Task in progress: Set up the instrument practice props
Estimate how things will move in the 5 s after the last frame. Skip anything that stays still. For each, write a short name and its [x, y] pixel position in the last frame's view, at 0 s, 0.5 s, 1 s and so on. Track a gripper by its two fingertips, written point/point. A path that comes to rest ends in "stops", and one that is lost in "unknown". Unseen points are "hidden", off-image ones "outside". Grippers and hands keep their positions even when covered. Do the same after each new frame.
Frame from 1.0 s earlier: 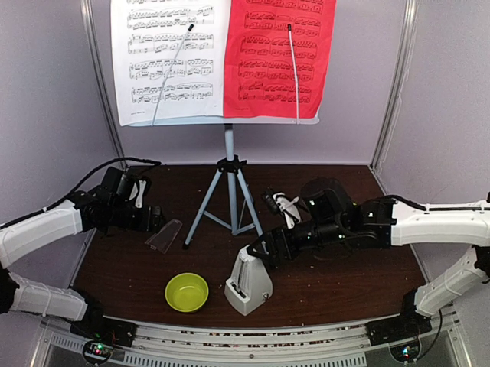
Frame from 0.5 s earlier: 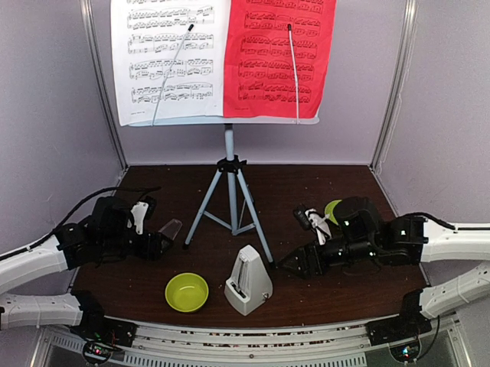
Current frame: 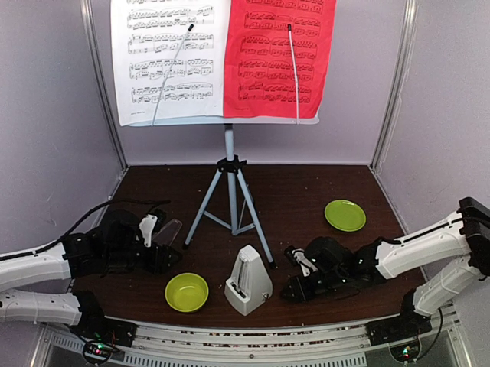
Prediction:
white metronome: [248, 281] [239, 276] [229, 271] [227, 271] [235, 271] [253, 273] stops
robot's left gripper: [166, 252]/[181, 257] [173, 256]/[188, 263] [182, 253]/[199, 264] [191, 256]/[206, 265] [203, 263]/[215, 270] [229, 270]/[240, 277] [224, 264]/[235, 270] [219, 264]/[230, 270] [215, 259]/[226, 265] [211, 253]/[223, 260] [206, 252]/[218, 258]
robot's right gripper: [281, 295]/[290, 292] [262, 283]/[268, 281] [245, 267]/[252, 265] [246, 259]/[262, 253] [248, 273]/[266, 262] [255, 266]/[274, 256] [259, 265]/[274, 257] [267, 265]/[276, 260] [262, 276]/[280, 264] [252, 263]/[277, 249] [290, 250]/[317, 237]

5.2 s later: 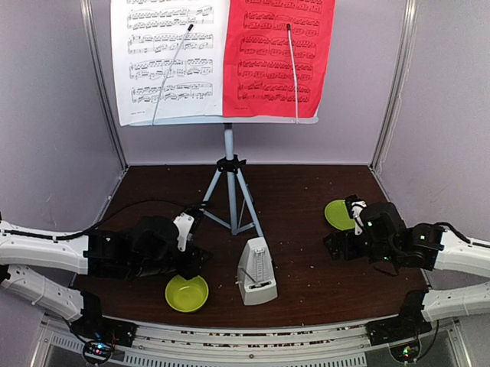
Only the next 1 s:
robot's left gripper: [199, 249]/[212, 256] [160, 233]/[173, 236] [131, 194]/[156, 199]
robot's right gripper: [324, 241]/[352, 235] [344, 214]/[371, 217] [347, 175]/[371, 180]

